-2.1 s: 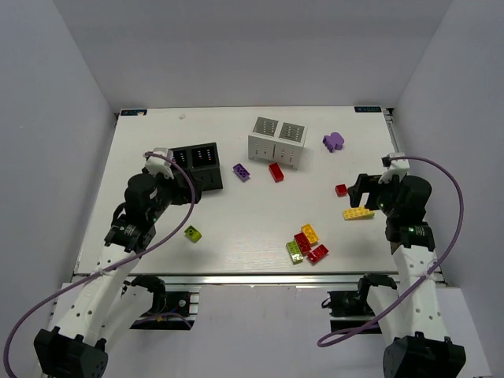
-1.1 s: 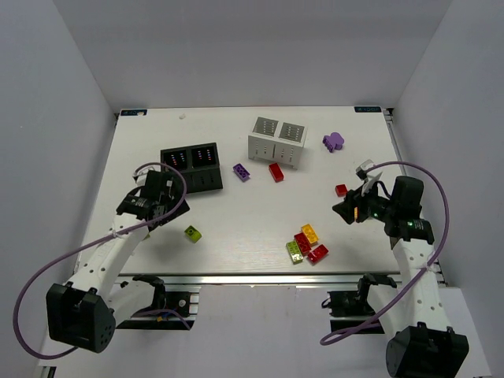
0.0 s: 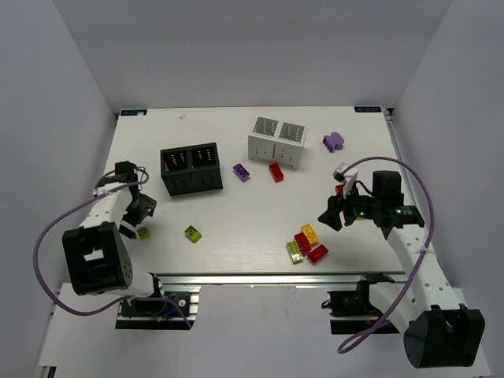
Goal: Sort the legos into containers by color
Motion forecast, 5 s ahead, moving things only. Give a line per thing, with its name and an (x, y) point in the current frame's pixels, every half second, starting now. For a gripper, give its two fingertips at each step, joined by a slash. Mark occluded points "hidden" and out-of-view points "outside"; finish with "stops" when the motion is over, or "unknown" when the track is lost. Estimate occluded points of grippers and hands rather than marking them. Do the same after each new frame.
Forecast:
small lime green brick: (143, 233) (145, 231) (146, 224) (148, 202) (165, 163) (176, 153) hidden hidden hidden hidden hidden
medium lime green brick: (193, 234) (193, 234) (193, 234) (193, 234) (193, 234) (193, 234) (193, 234) (193, 234) (193, 234) (194, 234) (196, 218)
robot's left gripper: (134, 237)/(149, 217) (141, 238)/(153, 220) (142, 233)/(149, 222) (139, 202)/(148, 192) (163, 156)/(172, 150) (169, 153)/(180, 149) (166, 153)/(181, 147) (185, 193)/(191, 190) (185, 236)/(204, 223) (184, 242)/(202, 229) (191, 236)/(200, 231)
robot's right gripper: (318, 218)/(328, 207) (316, 220)/(327, 208) (317, 220)/(327, 208) (321, 215)/(321, 215) (319, 215)/(320, 214) (319, 216)/(320, 214) (317, 219)/(323, 210) (320, 210)/(327, 203) (322, 207)/(335, 199) (324, 203)/(337, 195) (326, 202)/(339, 193)

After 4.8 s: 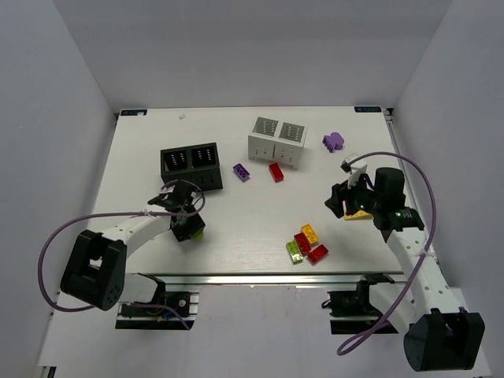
medium lime green brick: (195, 233) (198, 198) hidden (175, 165) hidden (179, 169) stops
robot's left gripper: (189, 236)/(201, 229) (199, 222)/(208, 218) (179, 162)/(189, 159) (161, 160)/(177, 156) (178, 154)/(178, 154) (252, 219)/(264, 219) (278, 247)/(300, 248) (285, 260)/(303, 261) (285, 263)/(306, 263) (286, 254)/(302, 253) (275, 250)/(286, 250)
robot's right gripper: (325, 202)/(339, 193) (327, 201)/(338, 193) (332, 199)/(332, 199) (323, 207)/(335, 196) (316, 223)/(321, 212) (315, 218)/(326, 207) (340, 192)/(359, 187) (351, 188)/(368, 187) stops

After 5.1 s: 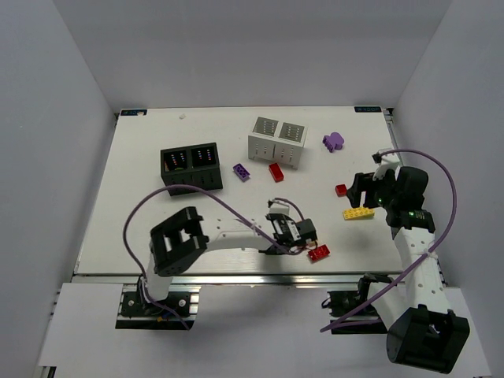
small red brick: (341, 190) (341, 190) (341, 190) (341, 190) (341, 190) hidden (341, 190) (341, 190) (325, 182) (264, 154) (220, 148)
robot's left gripper: (264, 245)/(274, 245) (209, 169)/(220, 168) (167, 153)/(177, 150) (161, 155)/(180, 150) (199, 147)/(207, 146) (220, 192)/(232, 199) (212, 184)/(228, 197) (212, 184)/(228, 196) (208, 182)/(225, 194) (184, 175)/(208, 183) (169, 173)/(195, 176)
robot's right gripper: (346, 192)/(366, 188) (339, 200)/(356, 193) (336, 203)/(353, 195) (334, 205)/(351, 196) (324, 216)/(333, 206) (330, 199)/(345, 189) (332, 187)/(351, 183) (334, 189)/(345, 187) (330, 187)/(337, 185) (252, 150)/(256, 142) (212, 147)/(216, 140)

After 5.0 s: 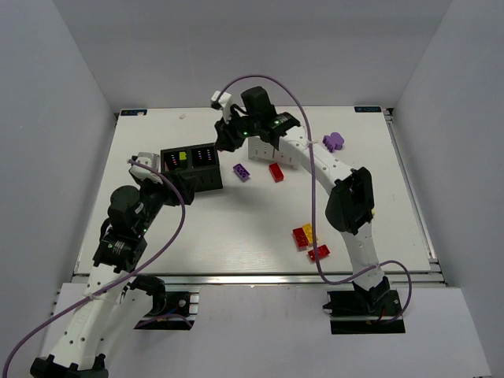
small red brick: (220, 147) (210, 155) (202, 165) hidden hidden hidden hidden hidden hidden hidden hidden
robot's left gripper: (170, 173)/(196, 176) (168, 173)/(194, 176) (170, 173)/(196, 177) (192, 177)/(201, 180) (190, 181)/(213, 186) (180, 183)/(206, 185) (187, 183)/(212, 188) stops
robot's right gripper: (215, 147)/(219, 140) (200, 156)/(204, 150) (198, 155)/(206, 145) (272, 120)/(281, 113) (339, 176)/(359, 170) (363, 215)/(385, 208) (361, 217)/(371, 204) (356, 221)/(359, 197) (359, 217)/(356, 195) (358, 221)/(354, 200) (358, 219)/(355, 202)

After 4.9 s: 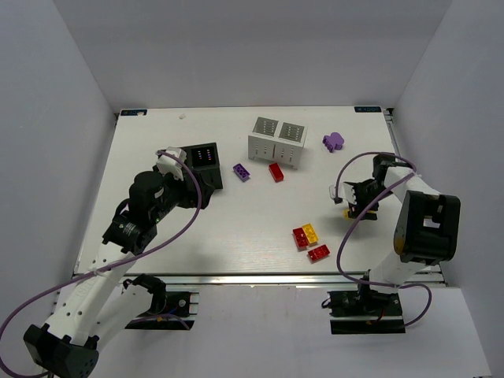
long yellow lego plate: (358, 213) (345, 193) (331, 172) (313, 157) (301, 153) (300, 153) (299, 156) (300, 158) (306, 147) (308, 142) (306, 147)
small lime green brick: hidden hidden hidden (314, 169) (301, 167) (300, 166) (300, 168) (302, 169) (293, 171) (242, 147) (191, 159)
robot's left gripper: (188, 182)/(213, 187) (188, 182)/(213, 187) (197, 182)/(220, 190) (243, 181)/(255, 188) (279, 175)/(290, 184) (287, 168)/(299, 175) (295, 165)/(303, 172) (300, 170)/(303, 173) (292, 172)/(297, 174) (228, 140)/(238, 140) (167, 150)/(177, 147)
robot's right gripper: (358, 219)/(354, 201) (357, 219)/(354, 206) (347, 202)/(348, 193) (305, 157)/(307, 153) (293, 150)/(292, 154) (294, 151)/(292, 153) (293, 155)/(291, 156) (293, 156)/(291, 156) (299, 142)/(300, 134) (301, 144)/(304, 138) (300, 148)/(304, 143)

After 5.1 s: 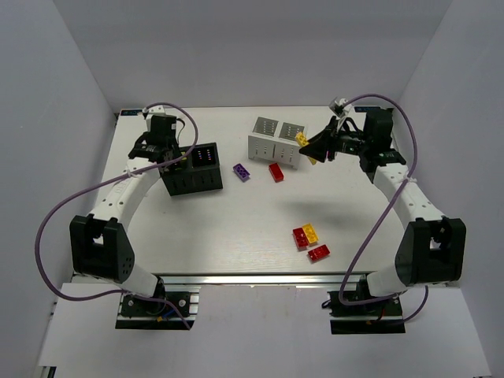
long yellow lego plate: (306, 148) (291, 134) (272, 118) (263, 114) (269, 129) stops
robot's left gripper: (162, 156)/(172, 153) (162, 159)/(180, 154) (180, 155)/(197, 152) (199, 161)/(217, 162) (205, 163)/(222, 163) (239, 165)/(245, 165) (272, 193)/(292, 196) (275, 192)/(295, 194) (271, 181)/(290, 182) (271, 177)/(288, 178) (269, 174)/(285, 173)
robot's right gripper: (299, 149)/(303, 144) (282, 136)/(285, 130) (261, 111)/(265, 106) (255, 115)/(260, 111) (253, 117)/(261, 109) (290, 90)/(290, 90) (317, 165)/(332, 156) (337, 176)/(353, 173) (341, 177)/(357, 173) (344, 176)/(359, 174) (346, 176)/(360, 173)

